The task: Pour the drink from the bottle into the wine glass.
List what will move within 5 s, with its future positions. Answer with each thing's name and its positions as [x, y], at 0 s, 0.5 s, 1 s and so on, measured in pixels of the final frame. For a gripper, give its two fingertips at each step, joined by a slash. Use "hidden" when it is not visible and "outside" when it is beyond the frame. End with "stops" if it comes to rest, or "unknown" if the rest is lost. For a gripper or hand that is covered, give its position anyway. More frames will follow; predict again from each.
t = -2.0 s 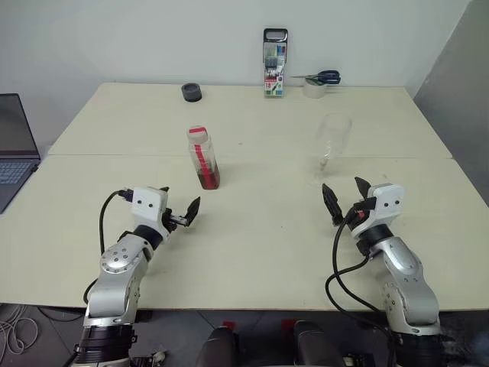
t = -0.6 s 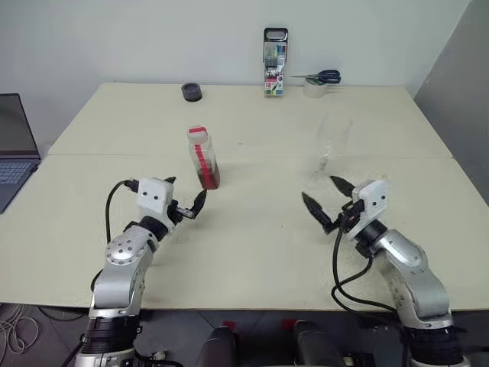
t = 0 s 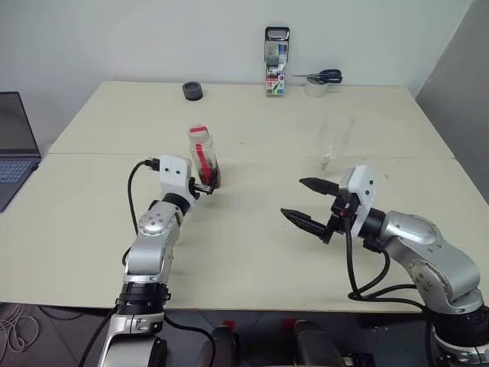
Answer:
clear plastic bottle with red tape: [204, 160] [204, 160] [204, 160] [205, 160] [208, 158] [227, 167] [268, 180] [274, 189] stops
bottle cap with red tape: [198, 134] [198, 134] [198, 134] [199, 133] [204, 131] [219, 140] [264, 150] [274, 160] [274, 161] [274, 163] [275, 159]
left gripper: [183, 160]/[216, 169] [188, 148]/[222, 154] [189, 141]/[223, 145] [192, 140]/[221, 143] [198, 140]/[219, 141] [224, 145]/[243, 151] [277, 162]/[285, 174] [286, 172]/[291, 187] stops
right gripper: [280, 209]/[299, 180] [280, 203]/[299, 174] [280, 200]/[298, 170] [279, 195]/[296, 164] [279, 195]/[296, 164] [287, 187]/[307, 158] [280, 168]/[306, 140] [261, 161]/[288, 137] [258, 168]/[279, 148] [259, 171]/[271, 152] [259, 166]/[279, 144]

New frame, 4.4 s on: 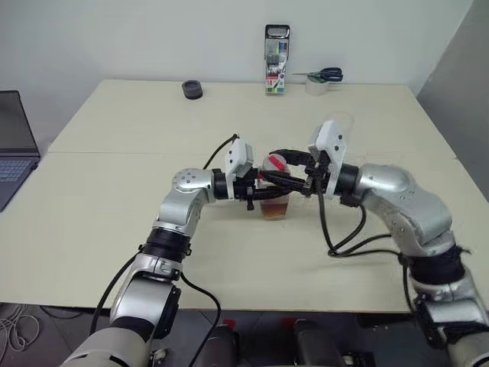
clear plastic bottle with red tape: [274, 190] [274, 186] [274, 183] [274, 182] [272, 183] [271, 180] [272, 178] [273, 177] [273, 182] stops
bottle cap with red tape: [274, 164] [275, 160] [276, 156] [276, 155] [275, 158] [274, 155] [275, 152] [276, 153] [276, 159] [277, 164] [276, 159]
left gripper: [288, 174]/[293, 190] [287, 171]/[292, 186] [287, 168]/[292, 183] [286, 168]/[292, 182] [286, 169]/[291, 185] [284, 165]/[289, 181] [285, 164]/[290, 179] [286, 164]/[291, 179] [288, 169]/[292, 184] [291, 174]/[293, 190] [290, 171]/[293, 185]
right gripper: [259, 172]/[269, 154] [259, 167]/[278, 146] [258, 161]/[286, 138] [256, 159]/[283, 137] [256, 162]/[271, 144] [268, 169]/[280, 137] [262, 156]/[290, 133] [259, 150]/[291, 133] [258, 161]/[277, 143] [260, 174]/[264, 154] [260, 166]/[272, 140]

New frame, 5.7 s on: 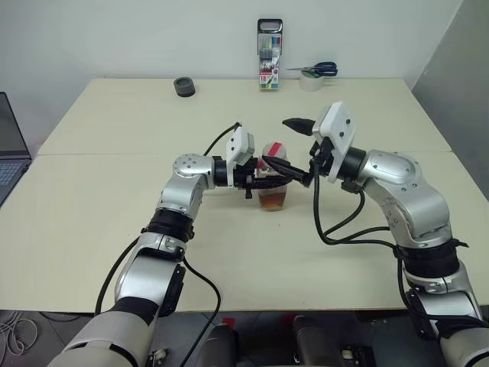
bottle cap with red tape: [274, 152] [273, 153] [272, 154] [273, 153] [273, 153] [273, 153] [273, 153] [273, 154] [273, 155] [274, 157] [295, 159]
right gripper: [261, 156]/[282, 122] [272, 163]/[292, 130] [274, 166]/[294, 132] [257, 161]/[279, 128] [261, 159]/[283, 130] [265, 161]/[287, 133] [267, 167]/[287, 138] [259, 162]/[280, 131] [259, 163]/[280, 134] [258, 164]/[279, 135] [280, 163]/[294, 143]

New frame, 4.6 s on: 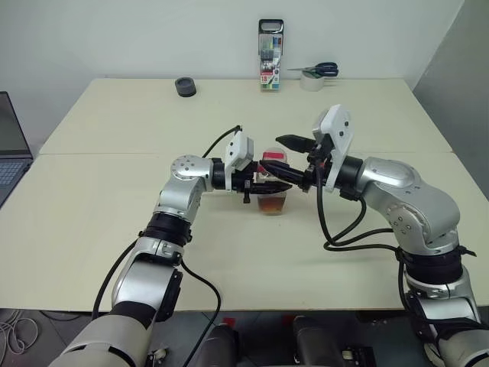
clear plastic bottle with red tape: [272, 183] [271, 185] [270, 186] [222, 162] [174, 151] [165, 153] stops
bottle cap with red tape: [274, 158] [300, 160] [325, 162] [360, 217] hidden hidden hidden [362, 227] hidden hidden hidden
left gripper: [289, 170]/[293, 187] [288, 171]/[291, 187] [287, 173]/[290, 188] [228, 146]/[240, 155] [169, 133]/[189, 138] [159, 142]/[186, 148] [159, 154]/[193, 164] [159, 168]/[190, 178] [180, 187]/[206, 202] [203, 191]/[225, 212] [218, 182]/[236, 208]
right gripper: [259, 161]/[275, 138] [285, 163]/[299, 144] [310, 164]/[323, 149] [331, 208]/[357, 190] [283, 201]/[306, 176] [268, 200]/[291, 175] [266, 204]/[287, 178] [276, 207]/[300, 185] [288, 190]/[317, 178] [299, 172]/[330, 165] [304, 161]/[335, 155]

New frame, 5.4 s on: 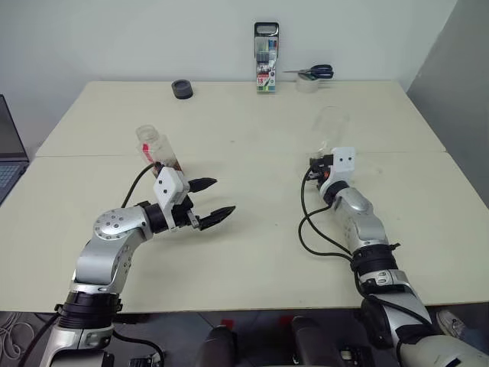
clear plastic bottle with red tape: [164, 155] [164, 155] [164, 155] [164, 155] [164, 155] [164, 155] [164, 155] [166, 155] [171, 154] [177, 152] [205, 120]
clear wine glass: [325, 143] [270, 155] [250, 162] [251, 163] [252, 163] [261, 163] stops
left gripper: [217, 180]/[236, 206] [199, 176]/[221, 200] [189, 168]/[213, 192] [188, 173]/[213, 195] [186, 187]/[212, 206] [150, 193]/[181, 202] [148, 177]/[178, 186] [151, 163]/[182, 175] [158, 154]/[186, 166] [167, 148]/[190, 156] [202, 117]/[216, 122]
right gripper: [312, 158]/[321, 156] [261, 172]/[268, 169] [240, 184]/[256, 173] [250, 204]/[269, 184] [272, 231]/[286, 205] [267, 226]/[281, 192] [262, 221]/[277, 186] [260, 220]/[276, 185] [260, 217]/[276, 182] [259, 214]/[276, 179] [270, 181]/[293, 152]

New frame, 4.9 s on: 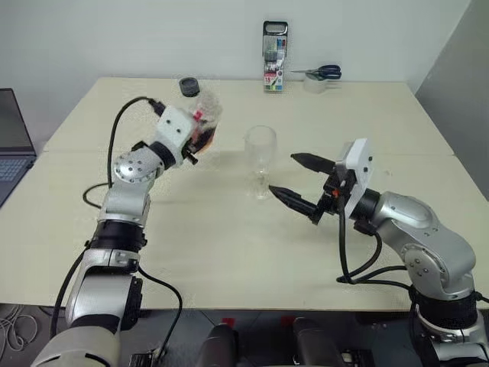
clear plastic bottle with red tape: [202, 122] [218, 110] [223, 109] [226, 106] [231, 100] [232, 99] [231, 99] [231, 96] [231, 93] [228, 96] [226, 93]
left gripper: [196, 119]/[215, 128] [226, 107]/[222, 94] [228, 109]/[227, 95] [230, 105]/[230, 90] [233, 99]/[235, 83] [234, 97]/[235, 82] [234, 98]/[235, 83] [234, 96]/[235, 81] [234, 93]/[235, 77] [231, 96]/[232, 81] [231, 90]/[227, 76]
right gripper: [268, 186]/[290, 155] [277, 164]/[304, 138] [299, 176]/[319, 145] [300, 175]/[321, 145] [299, 177]/[319, 148] [299, 180]/[318, 150] [299, 176]/[319, 144] [297, 174]/[317, 144] [296, 174]/[317, 143] [296, 171]/[317, 141] [289, 165]/[311, 133]

